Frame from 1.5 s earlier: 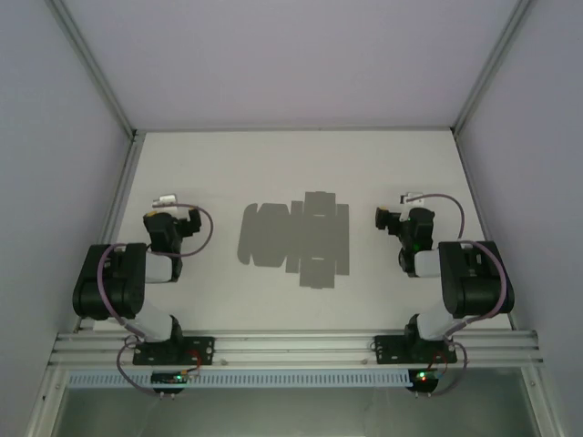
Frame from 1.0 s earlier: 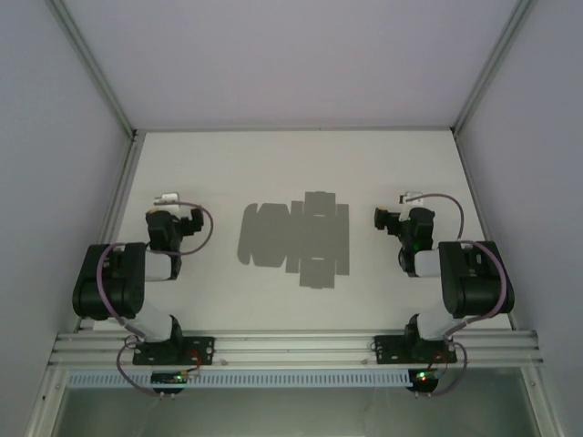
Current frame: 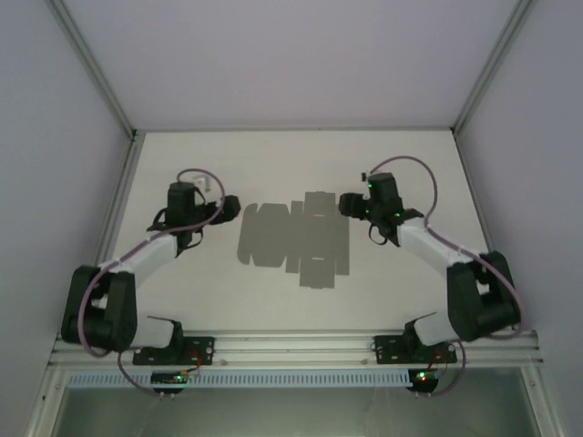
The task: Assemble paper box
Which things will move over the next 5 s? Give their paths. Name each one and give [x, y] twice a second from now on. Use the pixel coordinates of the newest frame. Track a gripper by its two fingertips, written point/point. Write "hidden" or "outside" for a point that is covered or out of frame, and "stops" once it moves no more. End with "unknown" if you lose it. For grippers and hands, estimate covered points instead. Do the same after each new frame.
grey cardboard box blank: [297, 237] [299, 234] [300, 231] [307, 226] [306, 219] [300, 210] [294, 202] [295, 186] [297, 168] [293, 198] [289, 227]
robot's left gripper: [208, 204]/[235, 199] [234, 223]/[256, 217] [243, 225]/[260, 216] [253, 203]/[261, 194] [271, 197]/[282, 191] [272, 212]/[285, 209] [268, 204]/[268, 204] [254, 170]/[254, 170] [253, 171]/[254, 171] [228, 191]/[247, 182] [221, 213]/[244, 203]
robot's right gripper: [344, 197]/[365, 198] [338, 224]/[344, 225] [340, 220]/[345, 221] [346, 215]/[351, 217] [343, 213]/[348, 214] [339, 212]/[345, 213] [337, 210]/[354, 213] [352, 185]/[365, 185] [350, 175]/[354, 174] [343, 180]/[343, 180] [322, 202]/[323, 202]

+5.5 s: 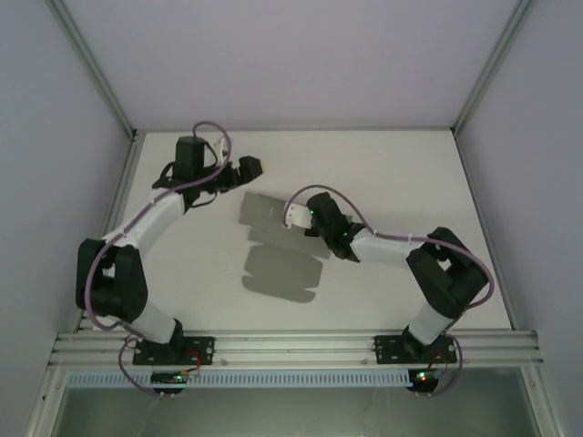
grey cardboard box blank: [288, 244] [288, 243] [286, 240] [284, 238] [286, 232] [291, 219] [288, 219] [286, 218] [284, 213] [283, 216] [281, 230]
robot's left gripper: [245, 175]/[264, 167] [266, 186]/[285, 178] [275, 194]/[292, 185] [288, 188]/[295, 178] [284, 193]/[294, 182] [211, 214]/[234, 205] [231, 205]/[248, 201] [243, 200]/[257, 198] [260, 203]/[267, 203] [267, 202]/[268, 202] [268, 209]/[268, 209]
robot's right gripper: [308, 203]/[309, 202] [307, 201]/[307, 201] [306, 196]/[307, 196] [309, 199]/[310, 199] [310, 201]/[310, 201] [330, 189]/[330, 189] [324, 191]/[325, 190] [323, 193]/[323, 193] [322, 191]/[322, 191] [320, 191]/[320, 191] [304, 206]/[304, 206]

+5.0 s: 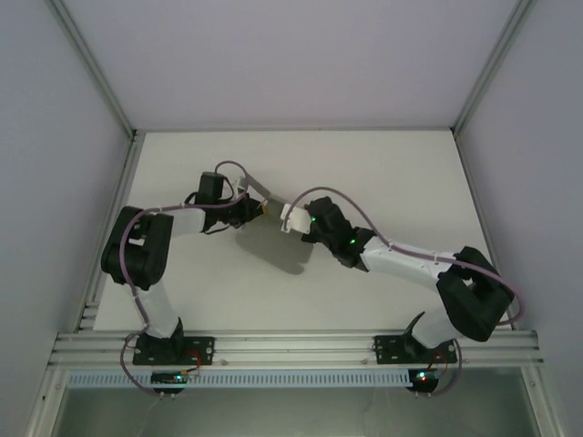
grey cardboard box blank: [281, 231] [277, 239] [284, 240] [290, 242] [297, 243] [297, 240] [298, 238] [300, 234] [300, 226] stops
robot's left gripper: [268, 210]/[268, 210] [251, 222]/[262, 216] [210, 219]/[237, 211] [222, 200]/[247, 209] [240, 190]/[258, 204] [254, 206]/[257, 209] [265, 211]/[265, 211] [270, 214]/[270, 214] [265, 211]/[268, 212] [239, 202]/[266, 209] [208, 197]/[236, 193]
robot's right gripper: [301, 209]/[301, 209] [293, 214]/[293, 213] [309, 201]/[309, 200] [312, 201]/[312, 201] [310, 207]/[310, 207] [311, 203]/[311, 203] [309, 197]/[309, 196] [308, 195]/[308, 195] [306, 191]/[306, 191] stops

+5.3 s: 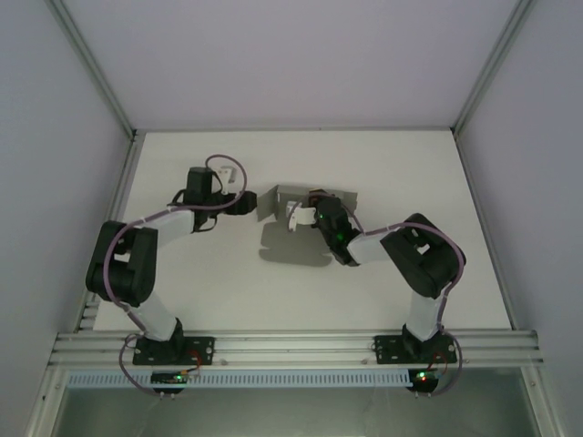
robot's left gripper: [235, 195]/[256, 196] [258, 213]/[274, 219] [263, 213]/[279, 221] [217, 191]/[245, 190] [247, 210]/[265, 214] [268, 212]/[281, 219] [277, 207]/[288, 215] [282, 205]/[288, 208] [282, 204]/[287, 207] [279, 200]/[289, 207] [286, 197]/[288, 198]

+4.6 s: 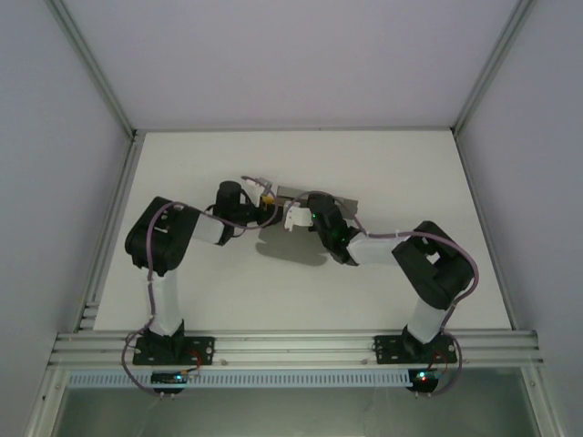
grey cardboard box blank: [302, 225] [302, 222] [301, 221] [300, 220] [298, 218] [295, 219] [291, 220] [286, 222] [282, 225] stops
robot's left gripper: [280, 200]/[288, 206] [286, 197]/[288, 198] [282, 197]/[288, 198] [287, 193]/[289, 194] [286, 196]/[287, 196] [286, 201]/[287, 201] [284, 205]/[284, 205] [276, 202]/[277, 202] [272, 204]/[274, 203] [265, 205]/[275, 206] [271, 203]/[272, 203]
robot's right gripper: [310, 195]/[310, 195] [314, 194]/[314, 194] [313, 194]/[313, 193] [312, 193]/[312, 192] [316, 194]/[336, 168] [324, 201]/[341, 187] [320, 202]/[321, 202] [312, 205]/[313, 205] [310, 208]/[311, 207] stops

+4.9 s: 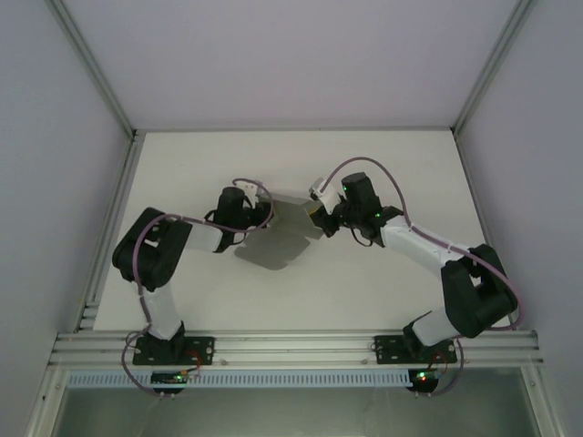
grey cardboard box blank: [278, 229] [280, 223] [281, 225] [280, 224] [275, 224] [275, 220] [280, 214] [281, 214] [281, 212] stops
robot's left gripper: [271, 204]/[272, 204] [271, 196]/[272, 196] [265, 198]/[266, 198] [258, 200]/[259, 200] [252, 203]/[253, 203] [255, 200]/[257, 200] [256, 197]/[257, 196] stops
robot's right gripper: [309, 212]/[310, 211] [312, 205]/[313, 205] [313, 205]/[323, 196] [320, 183]/[349, 166] [307, 185]/[334, 169] [287, 202]/[312, 183] [303, 194]/[333, 178] [324, 173]/[356, 160] [297, 182]/[327, 170] [303, 180]/[336, 171] [333, 214]/[364, 205]

